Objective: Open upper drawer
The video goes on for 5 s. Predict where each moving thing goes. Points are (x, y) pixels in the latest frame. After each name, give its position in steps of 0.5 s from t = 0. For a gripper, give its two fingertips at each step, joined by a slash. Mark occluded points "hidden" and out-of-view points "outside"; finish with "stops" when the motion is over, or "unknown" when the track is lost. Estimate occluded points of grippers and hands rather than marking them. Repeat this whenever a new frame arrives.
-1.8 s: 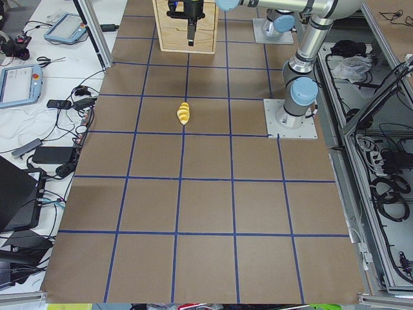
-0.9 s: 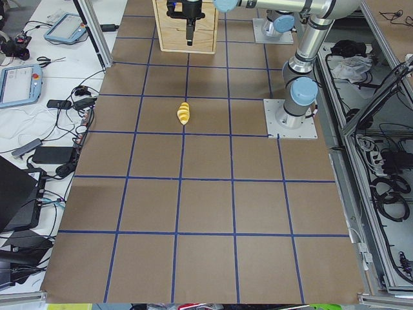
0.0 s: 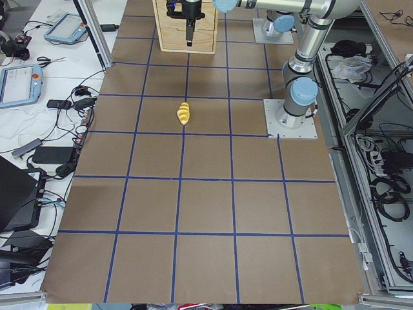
robot's left gripper: (190, 47)/(191, 34) (185, 50)/(186, 36) (181, 47)/(180, 33) (178, 41)/(176, 26) (181, 32)/(179, 16) (184, 31)/(183, 16) (186, 33)/(184, 18) (186, 34)/(186, 19) (184, 36)/(185, 21) (182, 39)/(183, 24) (179, 43)/(180, 29)

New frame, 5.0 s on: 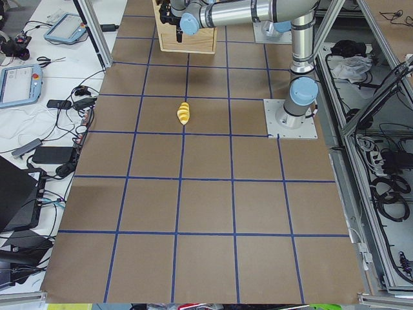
wooden drawer with black handle: (186, 12) (186, 15) (185, 18) (185, 22) (184, 26) (184, 29) (184, 31) stops
robot's left gripper: (179, 43)/(180, 29) (177, 47)/(178, 33) (178, 50)/(178, 35) (176, 53)/(177, 39) (175, 58)/(177, 43) (175, 60)/(176, 45) (175, 62)/(176, 47) (178, 60)/(180, 45) (187, 53)/(190, 39) (191, 52)/(194, 40) (190, 50)/(193, 37)

